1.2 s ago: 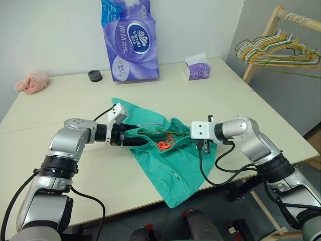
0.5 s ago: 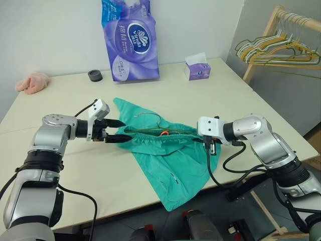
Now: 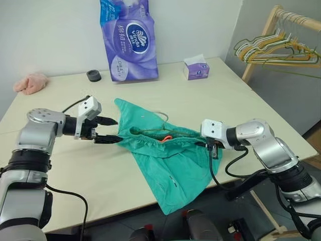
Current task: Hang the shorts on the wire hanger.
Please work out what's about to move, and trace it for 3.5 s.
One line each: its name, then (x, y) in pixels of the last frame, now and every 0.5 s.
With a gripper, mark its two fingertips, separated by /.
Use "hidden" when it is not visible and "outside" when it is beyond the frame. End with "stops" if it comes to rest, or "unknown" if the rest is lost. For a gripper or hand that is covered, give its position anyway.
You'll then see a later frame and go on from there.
green shorts: (169, 154) (190, 152) (229, 148) (281, 129) (313, 127) (316, 131) (314, 131) (312, 132)
olive green wire hanger: (165, 132) (207, 113) (253, 112) hidden hidden hidden hidden hidden
left gripper: (118, 123)/(123, 139) (132, 120)/(136, 138) (181, 118)/(185, 139) (228, 90)/(239, 115) (267, 65)/(282, 93) (279, 61)/(295, 90) (281, 68)/(295, 97) (282, 75)/(294, 104)
right gripper: (194, 143)/(196, 140) (219, 147)/(221, 144) (252, 154)/(253, 151) outside outside outside outside outside

